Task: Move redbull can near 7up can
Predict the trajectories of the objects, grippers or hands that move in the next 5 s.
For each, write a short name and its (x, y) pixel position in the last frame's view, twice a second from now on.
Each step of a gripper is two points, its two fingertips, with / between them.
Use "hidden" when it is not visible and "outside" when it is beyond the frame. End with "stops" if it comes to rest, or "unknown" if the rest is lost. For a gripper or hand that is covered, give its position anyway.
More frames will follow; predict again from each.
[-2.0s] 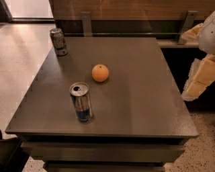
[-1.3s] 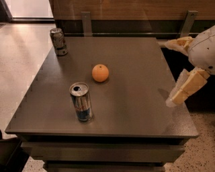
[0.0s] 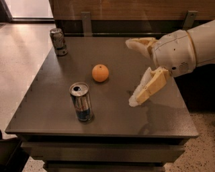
robot gripper: (127, 43)/(131, 103) (120, 52)/(122, 107) (111, 59)/(111, 111) (105, 63)/(105, 115) (104, 66)/(102, 119) (103, 70)/(100, 124) (96, 74)/(93, 128) (86, 84)/(82, 119) (80, 90)/(76, 114) (77, 94)/(73, 112) (77, 91)/(72, 109)

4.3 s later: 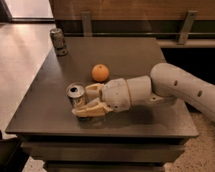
blue and silver Red Bull can: (79, 102) (78, 101) (80, 89) (83, 72) (87, 52) (90, 32) (95, 15) (96, 13) (97, 12) (93, 19) (89, 26)
robot gripper: (78, 93)/(73, 112) (77, 92)/(72, 110) (79, 80)/(74, 98) (82, 63)/(77, 79) (85, 44)/(80, 58) (88, 25)/(84, 37) (93, 8)/(89, 19) (94, 7)/(90, 17) (95, 5)/(90, 14) (91, 13)/(86, 21) (86, 20)/(82, 29)

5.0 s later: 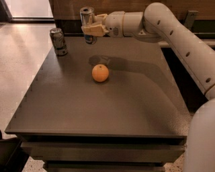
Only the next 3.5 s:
blue and silver Red Bull can: (89, 26) (86, 31) (84, 36) (81, 42) (79, 44) stops
robot gripper: (86, 20)/(82, 29) (84, 25)/(81, 34) (82, 31)/(78, 39) (79, 37)/(75, 45) (78, 39)/(73, 47) (76, 40)/(72, 47) (76, 40)/(71, 47) (75, 40)/(71, 50)

